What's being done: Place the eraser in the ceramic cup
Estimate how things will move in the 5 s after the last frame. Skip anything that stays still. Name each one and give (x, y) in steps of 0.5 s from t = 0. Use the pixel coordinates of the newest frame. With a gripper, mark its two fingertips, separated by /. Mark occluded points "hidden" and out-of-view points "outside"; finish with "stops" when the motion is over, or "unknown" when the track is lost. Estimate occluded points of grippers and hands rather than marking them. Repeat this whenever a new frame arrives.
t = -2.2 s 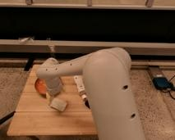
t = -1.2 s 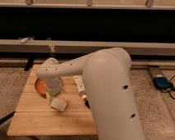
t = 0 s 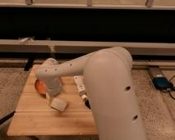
robot's right gripper: (49, 105)/(65, 94) (55, 111)/(72, 99) (69, 113)/(87, 103) (80, 111)/(99, 103) (85, 109)/(103, 104) (86, 107)/(104, 103) (83, 104)/(100, 100) (83, 103)/(100, 99) (85, 104)/(101, 100) (87, 105)/(104, 101) (89, 105)/(106, 103)

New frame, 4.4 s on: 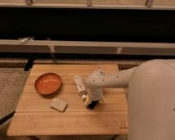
black eraser: (95, 101) (96, 101) (96, 101) (95, 101) (96, 101) (96, 101) (94, 100) (87, 97) (87, 92) (93, 85) (98, 81)
robot's right gripper: (86, 104)/(103, 101) (88, 105)/(106, 103) (87, 103)/(104, 101) (86, 102)/(103, 100) (88, 102)/(101, 101) (93, 101)/(96, 101) (91, 102)/(92, 102) (83, 99)/(84, 98) (84, 92)/(85, 92) (90, 84)/(91, 84) (94, 79)/(95, 79)

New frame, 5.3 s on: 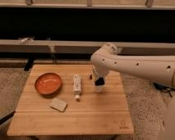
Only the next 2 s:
robot's right gripper: (97, 78)/(98, 77) (99, 76)/(100, 75) (99, 75)/(101, 74) (93, 77)/(104, 73) (90, 79)/(106, 72)

